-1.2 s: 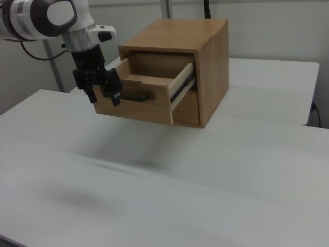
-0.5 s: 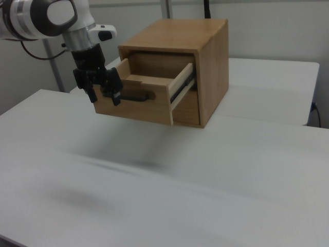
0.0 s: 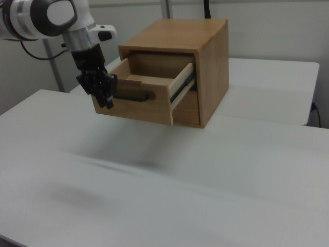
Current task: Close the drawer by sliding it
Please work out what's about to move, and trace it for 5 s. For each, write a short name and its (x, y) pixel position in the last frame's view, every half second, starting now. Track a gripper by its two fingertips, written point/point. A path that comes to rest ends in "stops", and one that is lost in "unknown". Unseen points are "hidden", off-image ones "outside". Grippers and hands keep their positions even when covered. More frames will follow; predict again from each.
wooden drawer with black handle: (144, 90) (144, 90) (145, 88) (146, 87) (147, 86) (147, 86) (147, 86) (147, 86) (151, 81) (156, 75) (160, 72)
gripper: (111, 107)/(103, 106) (108, 111)/(106, 111) (119, 104)/(118, 103) (119, 104)/(118, 103) (119, 104)/(118, 103) (120, 107)/(119, 106) (126, 102)/(125, 102) (125, 103)/(124, 102) (138, 92)/(136, 92) (149, 81)/(148, 81) (153, 75)/(152, 75)

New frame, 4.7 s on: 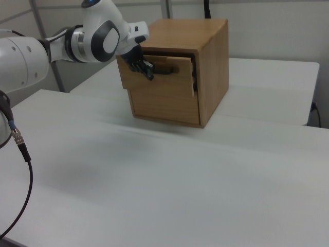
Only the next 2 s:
gripper: (151, 78)/(150, 78) (154, 73)/(153, 73) (156, 72)/(154, 72) (144, 83)/(141, 82) (132, 93)/(115, 87)

